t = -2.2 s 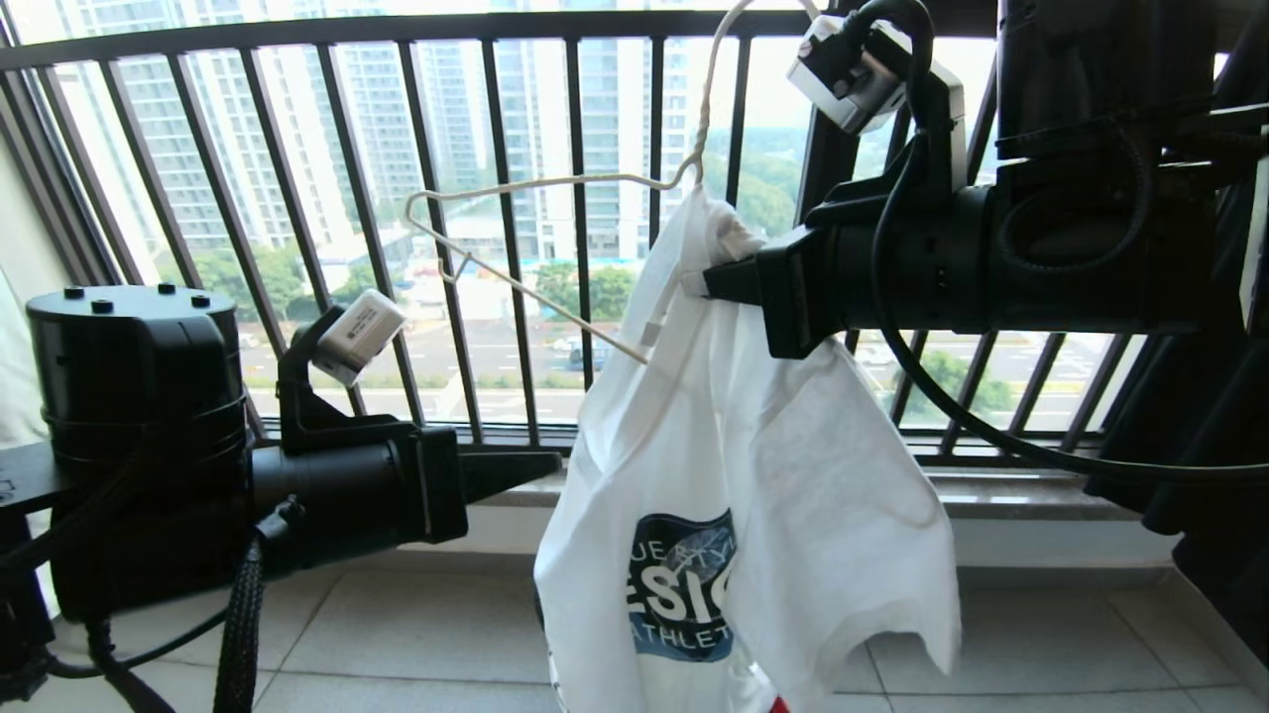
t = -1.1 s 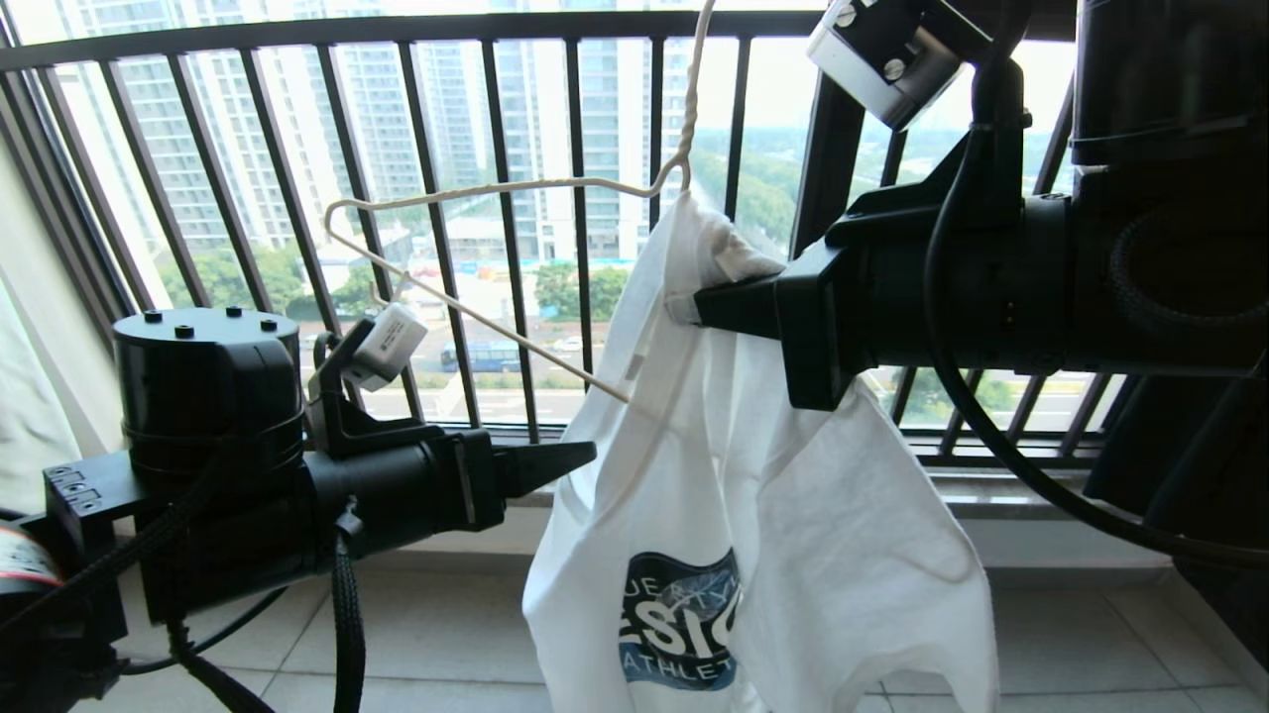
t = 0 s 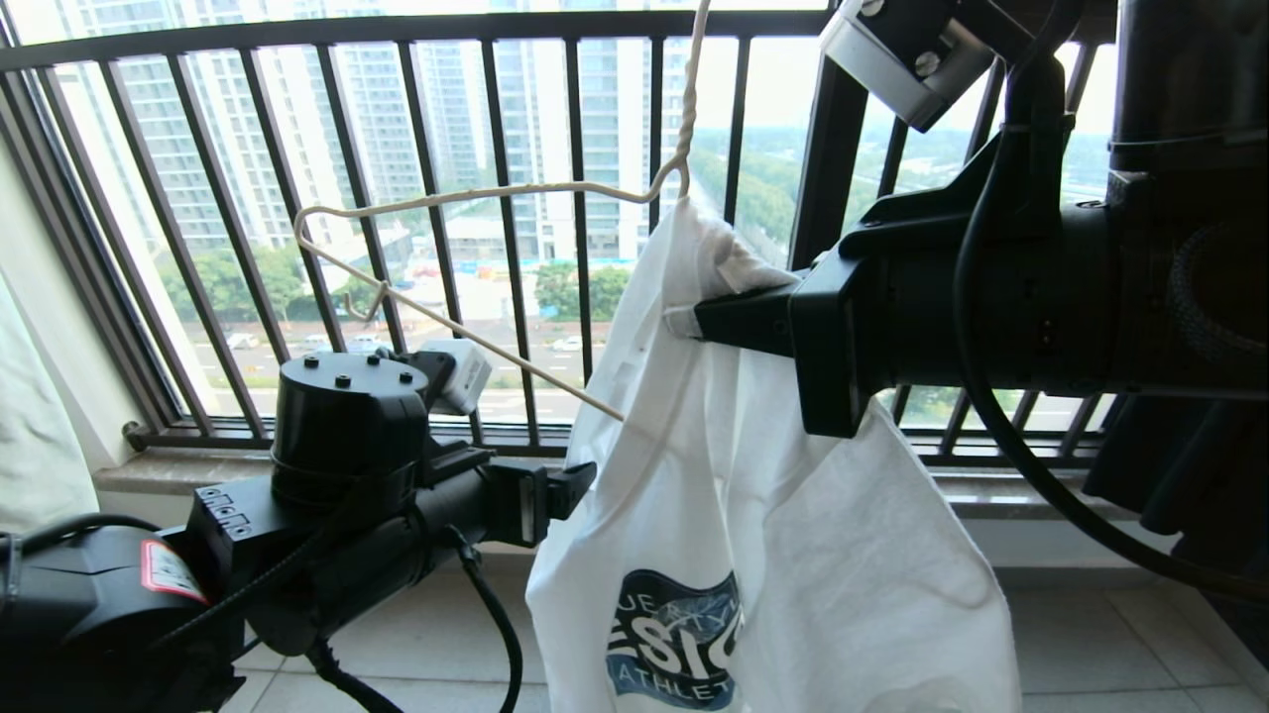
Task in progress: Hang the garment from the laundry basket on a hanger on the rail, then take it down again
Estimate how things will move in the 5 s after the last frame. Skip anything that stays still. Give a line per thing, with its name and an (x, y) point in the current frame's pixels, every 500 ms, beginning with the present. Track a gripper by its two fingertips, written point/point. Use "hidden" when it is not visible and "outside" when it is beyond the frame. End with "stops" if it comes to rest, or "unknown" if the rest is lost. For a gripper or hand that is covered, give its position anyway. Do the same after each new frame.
white printed T-shirt: (754, 519) (748, 514) (742, 509) (736, 505) (730, 503) (723, 501) (710, 497) (680, 491) (650, 485) (619, 487) (625, 485)
cream wire hanger: (648, 297) (662, 294) (675, 291) (687, 291) (693, 302) (699, 313) (699, 323) (682, 330) (664, 337) (643, 345) (646, 347)
robot's left gripper: (498, 452)/(597, 465) (497, 448)/(585, 458) (519, 437)/(528, 438) (457, 386)/(461, 386) (429, 380)/(432, 380) (397, 360)/(400, 360) (368, 340)/(371, 339) (368, 349)/(371, 348) (352, 335)/(355, 335) (327, 328)/(331, 327) (323, 335)/(327, 333)
robot's right gripper: (677, 310)/(683, 306) (689, 300)/(695, 296) (704, 291)/(709, 287) (711, 291)/(716, 288) (725, 284)/(730, 281) (727, 317)/(732, 312) (722, 338)/(726, 333) (714, 319)/(719, 315) (711, 335)/(715, 330) (708, 350)/(712, 345) (708, 352)/(712, 347)

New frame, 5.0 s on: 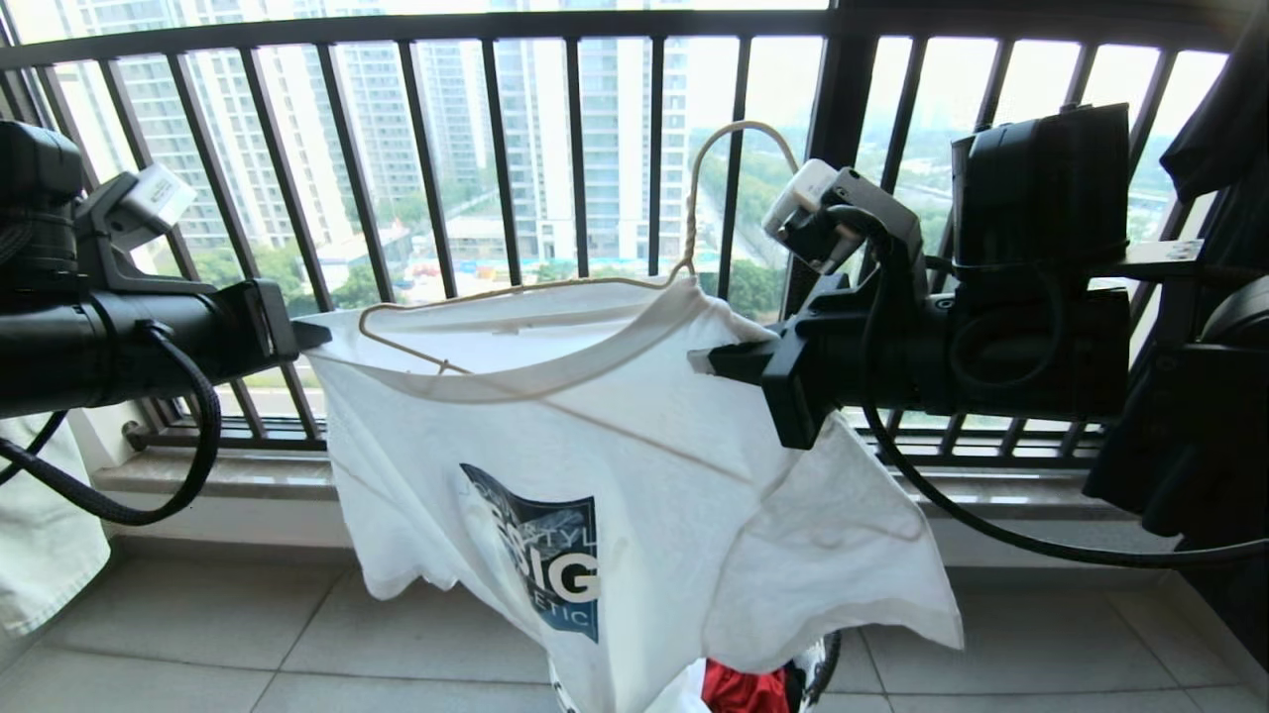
white printed T-shirt: (625, 485) (597, 480) (586, 466) (581, 449) (575, 432) (580, 432) (588, 435) (570, 431) stops
cream wire hanger: (646, 347) (640, 352) (636, 345) (633, 335) (631, 325) (613, 317) (589, 316) (574, 313) stops
robot's left gripper: (323, 335)/(327, 333) (310, 282)/(313, 281) (342, 241)/(346, 239) (371, 196)/(374, 195) (419, 159)/(422, 157) (499, 170)/(502, 170) (539, 171)/(542, 170) (565, 173)/(568, 172) (570, 171)/(574, 170) (548, 161)/(597, 155) (511, 191)/(606, 193)
robot's right gripper: (708, 352)/(712, 347) (705, 361)/(709, 356) (695, 346)/(699, 341) (706, 335)/(710, 331) (675, 323)/(679, 319) (651, 312)/(655, 309) (608, 319)/(613, 317) (602, 305)/(607, 304) (601, 300)/(606, 298) (602, 297)/(607, 295) (606, 310)/(611, 308)

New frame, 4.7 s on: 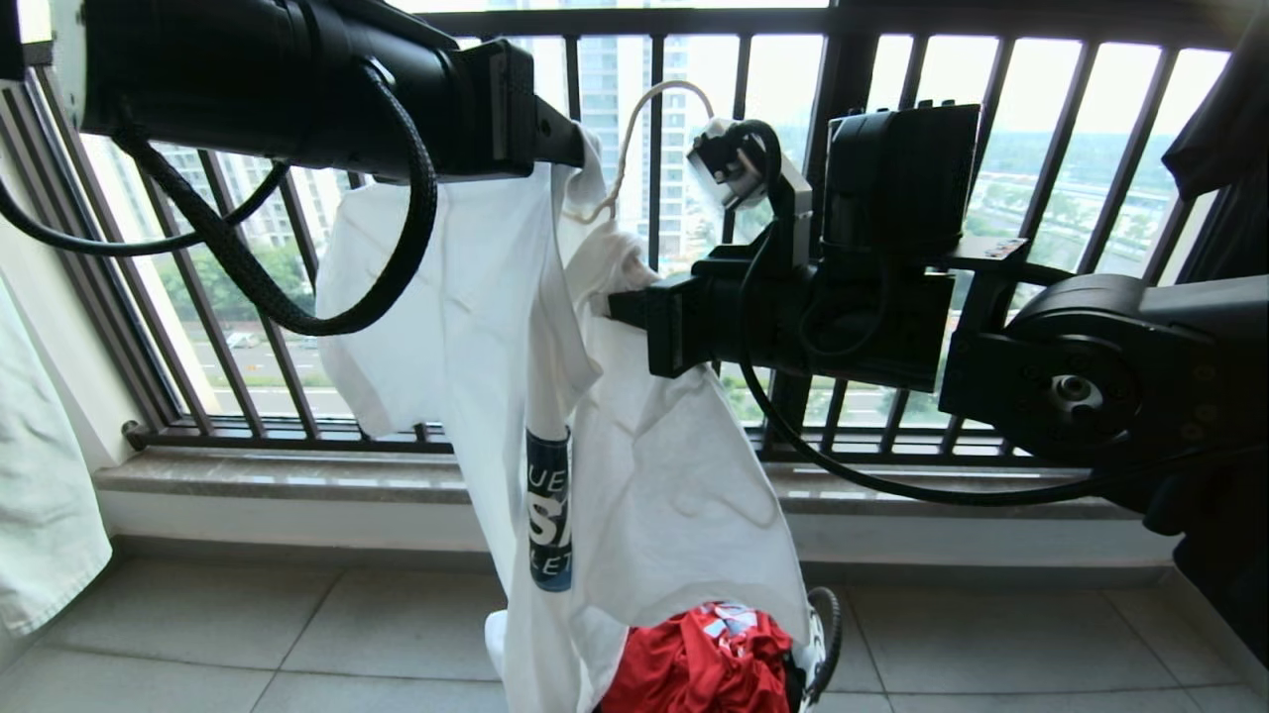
white printed T-shirt: (563, 420) (569, 426) (574, 431) (580, 435) (581, 430) (582, 430) (596, 435) (613, 452) (606, 465) stops
cream wire hanger: (567, 303) (572, 307) (577, 310) (582, 312) (583, 306) (585, 304) (601, 313) (623, 337) (619, 351) stops
robot's left gripper: (538, 157)/(607, 149) (488, 192)/(591, 202) (428, 138)/(553, 175) (447, 71)/(587, 108) (437, 63)/(578, 114) (385, 84)/(478, 121) (389, 168)/(393, 170) (416, 230)/(418, 232) (467, 237)/(487, 265) (494, 245)/(528, 297) (519, 266)/(558, 320)
robot's right gripper: (602, 298)/(607, 296) (607, 309)/(612, 307) (609, 314)/(614, 312) (614, 306)/(619, 304) (617, 298)/(622, 297) (619, 296)/(624, 294) (643, 305)/(647, 303) (673, 341)/(675, 339) (680, 364)/(682, 360) (686, 368)/(687, 364) (694, 362)/(695, 358)

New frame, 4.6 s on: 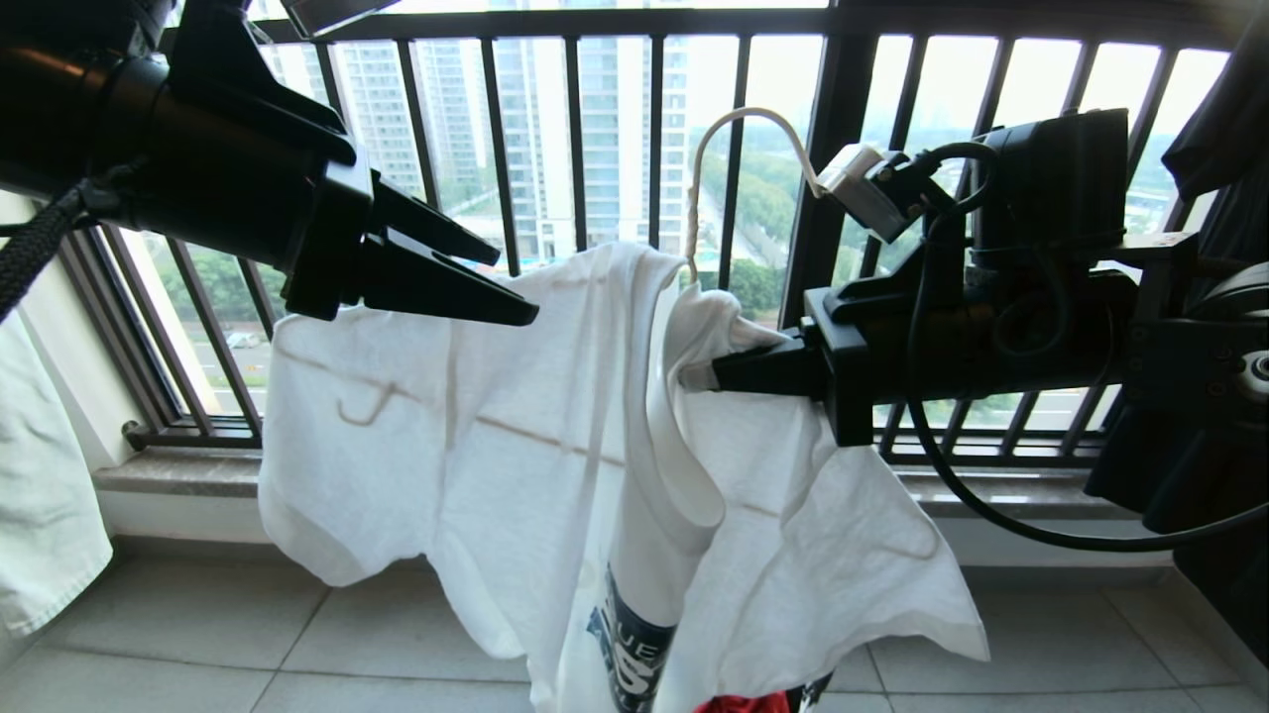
white printed T-shirt: (605, 467) (612, 470) (618, 473) (624, 476) (618, 482) (613, 489) (621, 492) (617, 479) (609, 464) (588, 433) (525, 411)
cream wire hanger: (615, 356) (621, 355) (628, 354) (634, 353) (633, 353) (631, 353) (641, 346) (634, 322) (621, 295) (584, 251) (527, 224)
robot's left gripper: (499, 250)/(536, 305) (524, 277)/(563, 331) (545, 305)/(576, 350) (564, 326)/(568, 332) (572, 326)/(575, 332) (572, 323)/(576, 329) (600, 332)/(605, 338) (602, 321)/(607, 326) (573, 307)/(579, 312) (521, 267)/(527, 271) (450, 253)/(456, 256)
robot's right gripper: (687, 368)/(688, 365) (696, 359)/(697, 355) (701, 354)/(702, 350) (704, 350)/(705, 346) (701, 353)/(705, 337) (697, 372)/(712, 323) (690, 361)/(717, 306) (705, 329)/(741, 285) (740, 293)/(776, 256) (807, 220)/(837, 206) (832, 165)/(833, 166)

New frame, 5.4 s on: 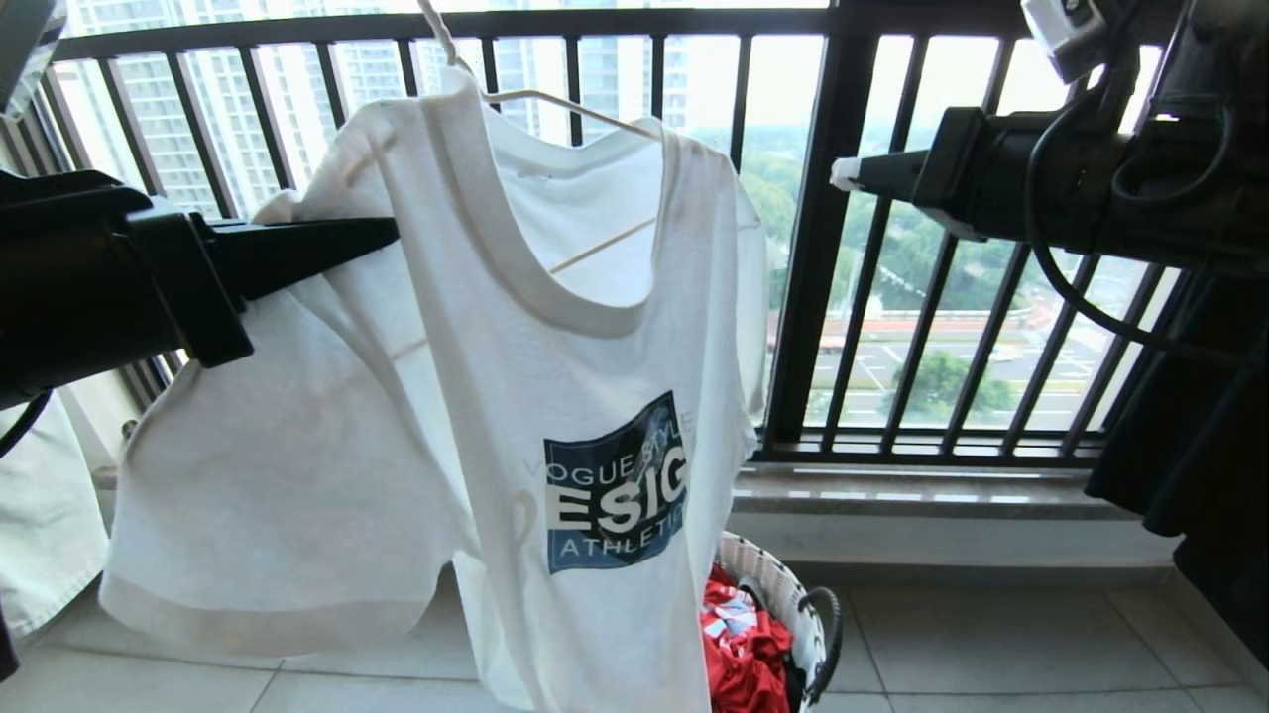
white printed T-shirt: (460, 400) (444, 406) (428, 411) (426, 420) (378, 465) (323, 505) (380, 501) (397, 500) (359, 504) (399, 499) (382, 496)
cream wire hanger: (466, 194) (457, 194) (447, 194) (453, 210) (454, 337) (410, 540) (440, 567) (442, 560) (406, 582) (447, 554) (424, 552)
robot's right gripper: (846, 172)/(848, 173) (882, 222)/(883, 223) (878, 237)/(879, 238) (884, 237)/(885, 237) (888, 233)/(889, 234) (892, 229)/(894, 230) (894, 228)/(896, 228) (888, 241)/(889, 241) (802, 310)/(804, 310) (709, 385)/(710, 385) (649, 462)/(654, 463)

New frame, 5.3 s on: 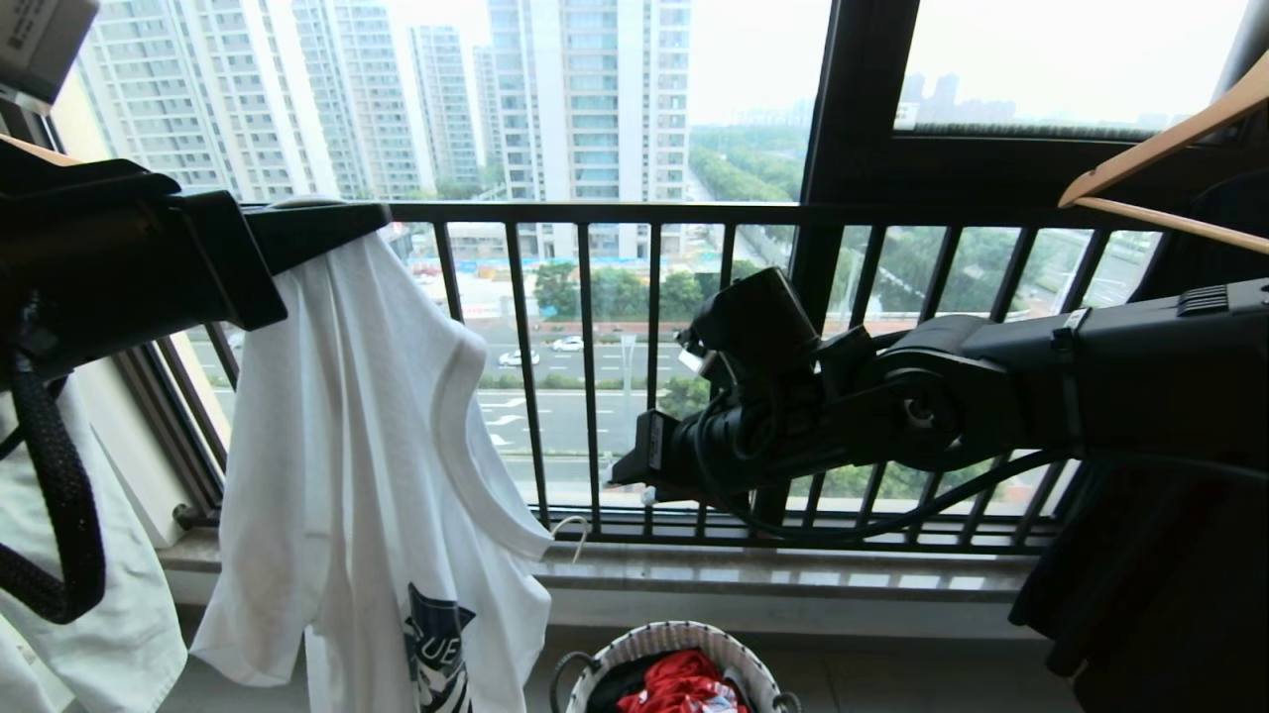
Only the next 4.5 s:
white printed T-shirt: (373, 495) (400, 494) (401, 490) (371, 484) (394, 479) (397, 471) (399, 469) (405, 467) (420, 466) (432, 465)
cream wire hanger: (412, 551) (437, 537) (443, 533) (411, 536) (439, 530) (449, 537) (451, 526) (456, 512) (469, 492) (480, 475)
robot's left gripper: (377, 208)/(383, 208) (378, 209)/(384, 209) (375, 203)/(381, 203) (362, 191)/(368, 190) (371, 186)/(377, 185) (388, 152)/(393, 149) (387, 148)/(392, 145) (389, 153)/(394, 150) (391, 156)/(396, 153) (401, 182)/(406, 180)
robot's right gripper: (608, 481)/(644, 493) (568, 488)/(634, 523) (548, 469)/(617, 521) (535, 460)/(604, 522) (530, 452)/(599, 518) (541, 448)/(609, 511) (559, 457)/(600, 494) (586, 445)/(587, 446) (600, 402)/(602, 404) (628, 359)/(630, 362)

